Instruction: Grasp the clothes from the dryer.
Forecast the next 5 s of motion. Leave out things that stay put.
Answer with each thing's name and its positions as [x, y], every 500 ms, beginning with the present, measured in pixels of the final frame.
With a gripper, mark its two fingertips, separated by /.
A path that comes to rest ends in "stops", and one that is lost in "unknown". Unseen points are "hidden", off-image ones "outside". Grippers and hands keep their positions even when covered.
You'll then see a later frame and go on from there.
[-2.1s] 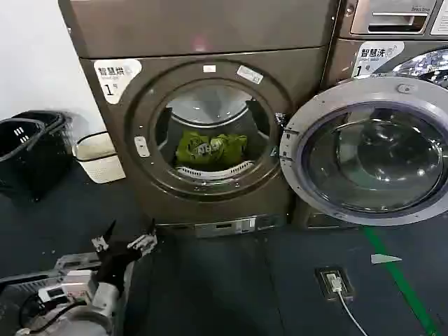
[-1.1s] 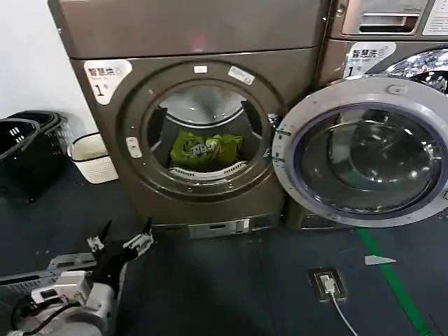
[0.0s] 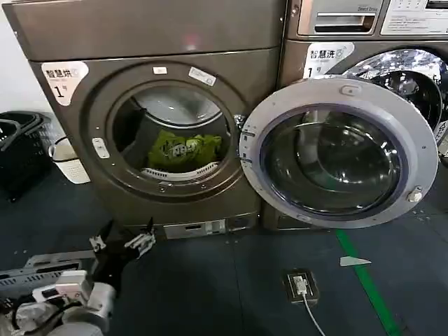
green printed shirt: [185, 151] [181, 155] [178, 158] [174, 162] [174, 167] [173, 172] [173, 177] stops
robot's left gripper: [123, 215]/[154, 215] [124, 215]/[156, 215] [124, 214]/[155, 214] [123, 214]/[155, 214] [123, 214]/[155, 214] [122, 214]/[154, 214] [119, 212]/[150, 211] [123, 192]/[152, 191] [141, 159]/[166, 159] [155, 136]/[177, 136] [167, 129]/[187, 131]

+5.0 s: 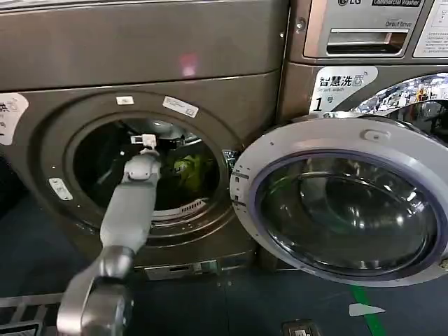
robot's left gripper: [167, 129]/[187, 131] [190, 147]/[204, 159] [186, 174]/[190, 191] [180, 187]/[179, 205] [178, 199]/[178, 204] [181, 200]/[181, 200] [191, 185]/[191, 185] [200, 152]/[200, 152] [179, 125]/[179, 125] [157, 131]/[157, 131] [153, 138]/[153, 138]

